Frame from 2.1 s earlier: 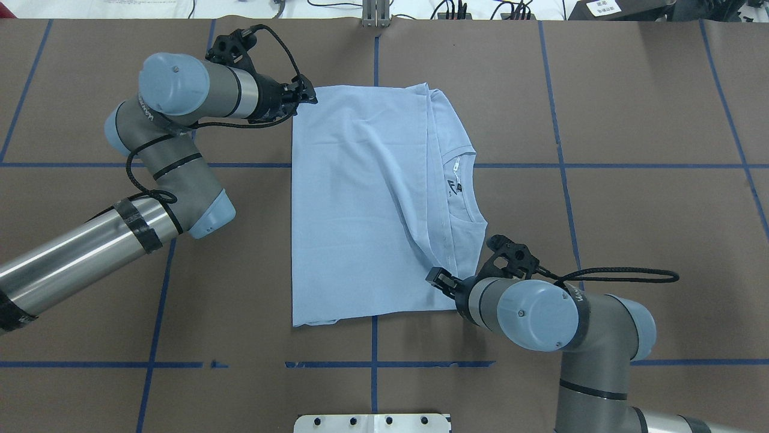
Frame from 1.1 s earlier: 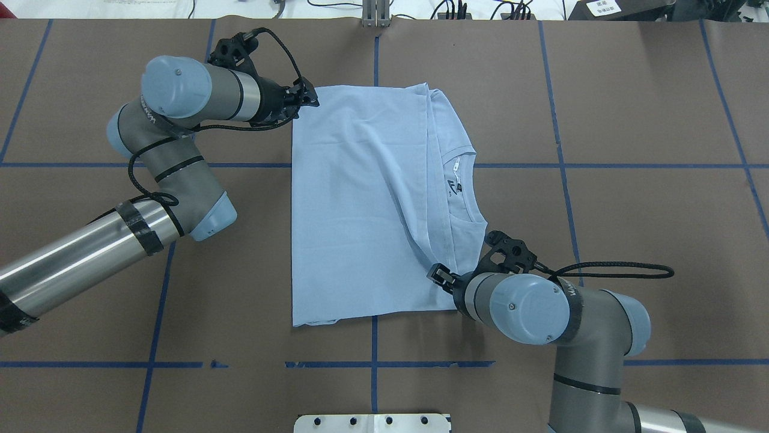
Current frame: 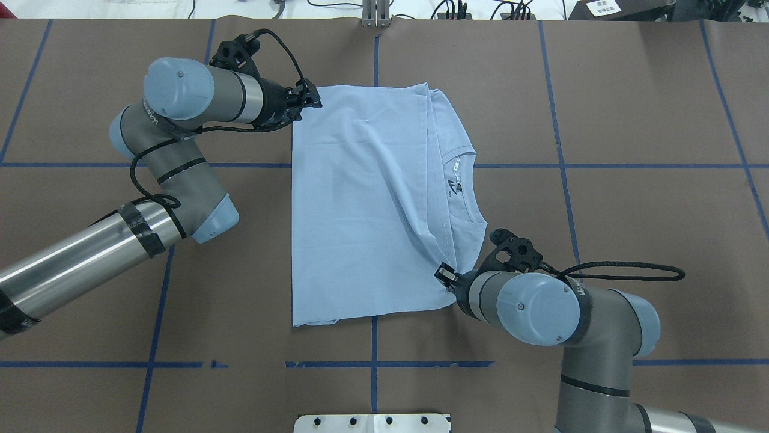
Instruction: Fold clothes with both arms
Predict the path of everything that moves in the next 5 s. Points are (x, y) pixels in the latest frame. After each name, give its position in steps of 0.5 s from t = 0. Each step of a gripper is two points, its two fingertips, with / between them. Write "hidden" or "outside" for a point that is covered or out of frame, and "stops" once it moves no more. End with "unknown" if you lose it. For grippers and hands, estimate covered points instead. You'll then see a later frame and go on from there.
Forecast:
light blue T-shirt: (380, 202) (381, 204) (381, 204) (381, 204) (381, 204) (381, 204) (381, 204) (384, 210) (387, 216) (388, 228) (384, 238)
robot's left gripper: (302, 116)/(320, 104) (311, 163)/(329, 148) (306, 275)/(325, 257) (299, 316)/(320, 298) (293, 323)/(314, 304) (294, 332)/(314, 314) (295, 334)/(313, 319) (303, 328)/(306, 325) (310, 330)/(310, 329) (325, 374)/(326, 373) (321, 345)/(321, 344)
robot's right gripper: (453, 287)/(455, 288) (456, 288)/(457, 289) (454, 288)/(455, 289) (453, 288)/(454, 289) (454, 289)/(455, 290) (453, 289)/(455, 290) (453, 288)/(454, 289) (453, 288)/(454, 289) (459, 289)/(460, 290) (473, 294)/(474, 295) (479, 242)/(480, 243)

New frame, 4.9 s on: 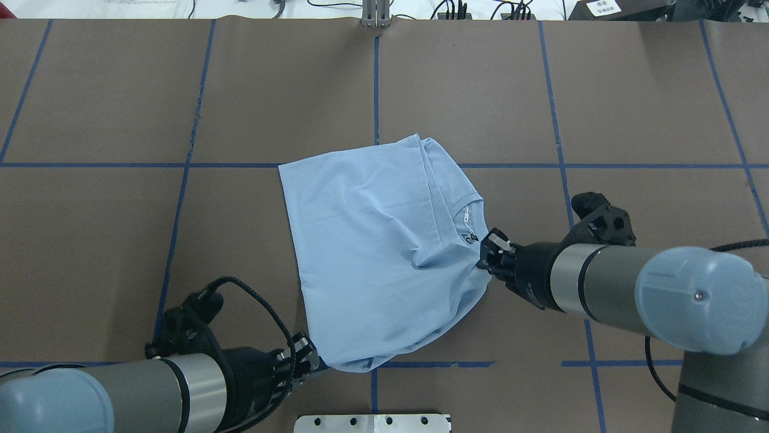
light blue T-shirt: (383, 247) (386, 213) (387, 210) (381, 206) (373, 198) (371, 188) stops
robot's left gripper: (323, 362)/(324, 362) (307, 262)/(307, 262) (298, 194)/(298, 194) (287, 164)/(287, 164) (274, 150)/(275, 150) (260, 122)/(264, 119) (234, 103)/(262, 90) (167, 94)/(206, 87) outside/(36, 75) outside outside
robot's right gripper: (480, 262)/(482, 263) (464, 175)/(465, 176) (441, 148)/(442, 149) (428, 132)/(428, 133) (417, 120)/(418, 122) (411, 105)/(415, 109) (424, 50)/(453, 72) (551, 33)/(591, 50) (727, 37)/outside outside outside

